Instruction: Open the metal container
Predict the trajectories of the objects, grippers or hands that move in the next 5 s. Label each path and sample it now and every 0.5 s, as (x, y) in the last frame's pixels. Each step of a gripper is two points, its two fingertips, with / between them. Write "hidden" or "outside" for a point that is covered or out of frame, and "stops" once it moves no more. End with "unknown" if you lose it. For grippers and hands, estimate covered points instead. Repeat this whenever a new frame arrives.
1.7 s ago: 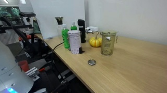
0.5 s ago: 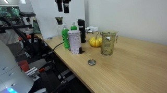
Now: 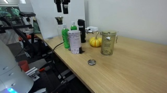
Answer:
gripper: (66, 14)/(60, 13) (66, 14)/(60, 13) (66, 14)/(60, 13) (66, 14)/(60, 13) (65, 20)/(59, 18) (66, 27)/(60, 25) (68, 29)/(64, 27) (68, 30)/(66, 29) (67, 32)/(64, 30) (65, 34)/(63, 33) (67, 35)/(64, 34)

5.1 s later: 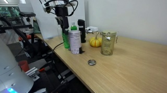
gripper: (67, 34)/(64, 33) (67, 34)/(64, 33) (67, 36)/(65, 35) (68, 35)/(67, 34) (68, 35)/(67, 35) (68, 35)/(67, 34) (68, 34)/(67, 33) (68, 33)/(67, 32) (68, 32)/(68, 31) (69, 31)/(68, 31) (70, 29)/(69, 29)

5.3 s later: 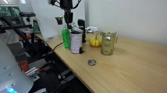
gripper: (70, 29)/(69, 29) (71, 28)/(70, 28) (71, 27)/(70, 27) (72, 26)/(71, 26) (73, 25)/(73, 25) (75, 25)/(73, 25) (76, 24)/(74, 24) (79, 24)/(78, 24) (81, 21)/(80, 22) (83, 20)/(81, 20) (84, 17)/(82, 17)

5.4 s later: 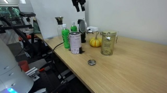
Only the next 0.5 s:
gripper: (84, 11)/(79, 11) (78, 3)/(73, 5)

